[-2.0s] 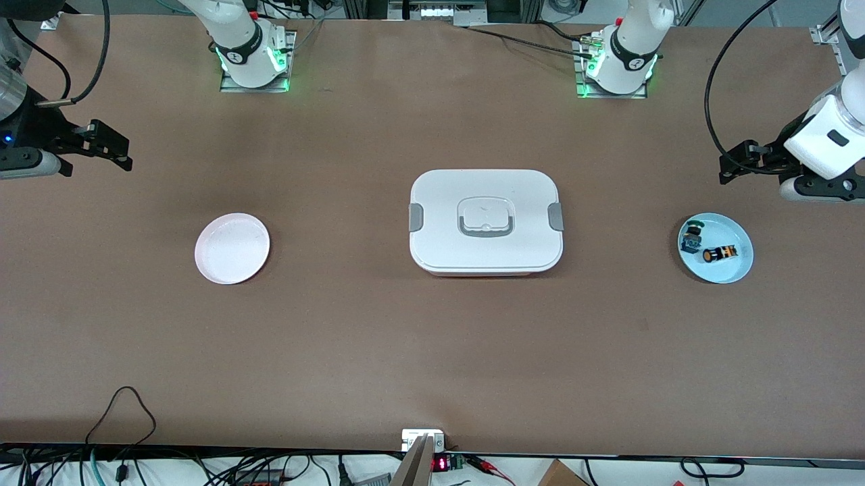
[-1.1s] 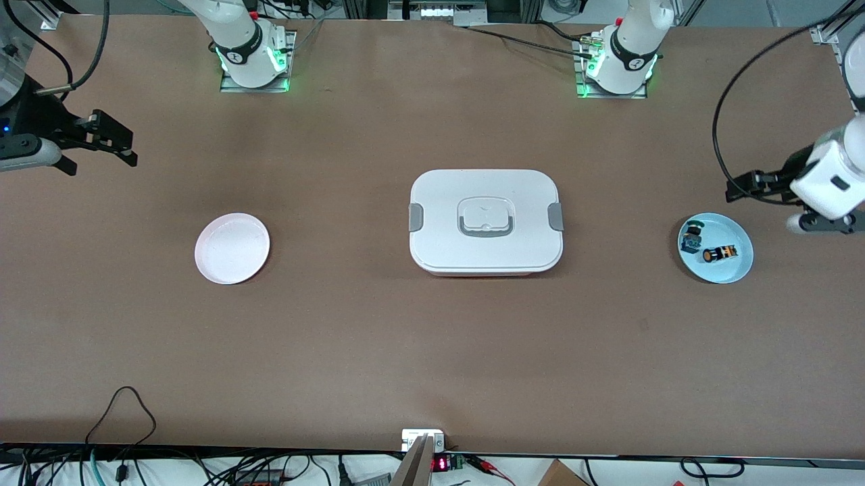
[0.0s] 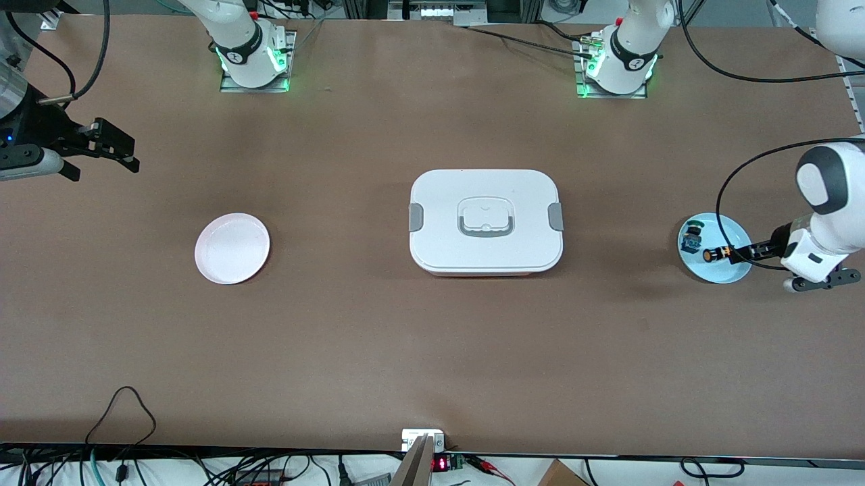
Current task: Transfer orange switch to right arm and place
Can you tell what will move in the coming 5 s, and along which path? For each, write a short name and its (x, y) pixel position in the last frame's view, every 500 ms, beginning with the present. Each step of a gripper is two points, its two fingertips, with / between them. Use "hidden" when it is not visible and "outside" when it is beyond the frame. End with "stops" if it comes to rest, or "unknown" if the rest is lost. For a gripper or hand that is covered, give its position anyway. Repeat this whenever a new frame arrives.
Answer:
orange and black switch: (719, 252) (719, 252) (719, 252) (719, 252) (726, 251) (747, 250) (673, 234) (602, 231) (518, 227) (455, 219) (433, 214)
robot's left gripper: (731, 260)/(769, 254) (711, 260)/(746, 255) (708, 258)/(741, 254) (706, 257)/(731, 254) (717, 251)/(744, 249) (732, 249)/(761, 254) (660, 224)/(674, 241) (601, 211)/(597, 241) (522, 210)/(515, 245) (445, 194)/(441, 229) (427, 193)/(425, 228)
robot's right gripper: (82, 176)/(136, 169) (81, 176)/(136, 169) (82, 177)/(136, 170) (81, 178)/(135, 170) (80, 178)/(134, 171) (81, 178)/(135, 171) (84, 180)/(138, 173) (85, 181)/(139, 174) (85, 181)/(138, 174) (86, 181)/(139, 174) (124, 207)/(172, 201)

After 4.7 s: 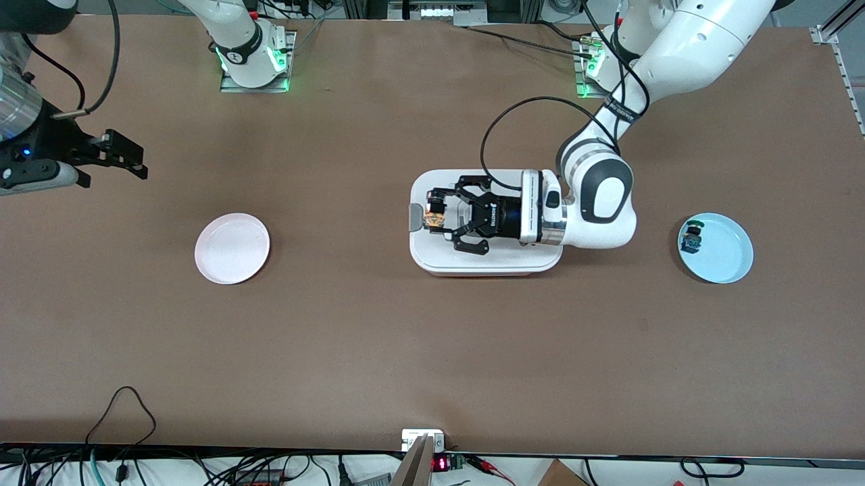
robot's right gripper: (93, 183)/(145, 176) (141, 217)/(186, 211) (144, 219)/(189, 211) (184, 210)/(220, 196) (251, 184)/(255, 156) (270, 185)/(252, 160) (295, 191)/(277, 172) (374, 204)/(366, 190) (407, 206)/(403, 194) (434, 207)/(434, 196) (438, 211)/(439, 205)

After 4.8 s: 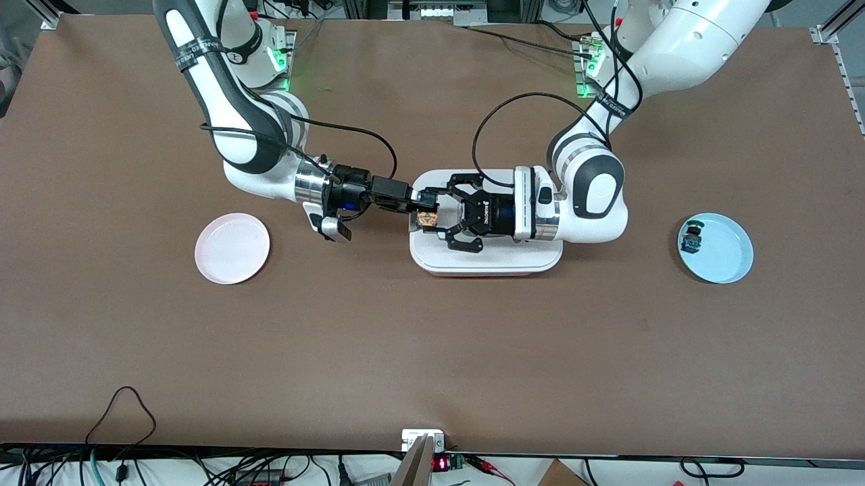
orange and black switch: (427, 212) (413, 217) (399, 222) (386, 227) (311, 220) (261, 208) (177, 197) (135, 194) (161, 219) (207, 243) (231, 248)
robot's left gripper: (424, 193)/(423, 228) (424, 194)/(424, 230) (429, 188)/(428, 235) (479, 181)/(473, 230) (537, 174)/(532, 220) (595, 167)/(604, 210) (653, 160)/(687, 195) (714, 183)/(769, 187) (711, 171)/(768, 169) stops
robot's right gripper: (436, 210)/(437, 201) (439, 212)/(440, 208) (439, 213)/(439, 209) (401, 226)/(399, 221) (309, 218)/(304, 212) (282, 205)/(284, 200) (173, 188)/(187, 185) (132, 189)/(149, 188) (150, 210)/(167, 209) (208, 244)/(222, 243) (228, 250)/(241, 249)

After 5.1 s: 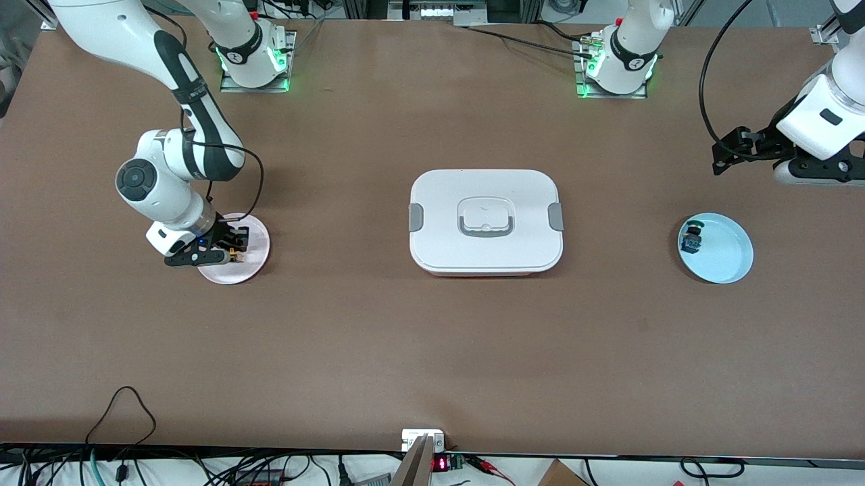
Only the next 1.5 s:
robot's right gripper: (230, 250)/(243, 249) (235, 251)/(247, 250) (209, 246)/(242, 243) (136, 187)/(183, 182)

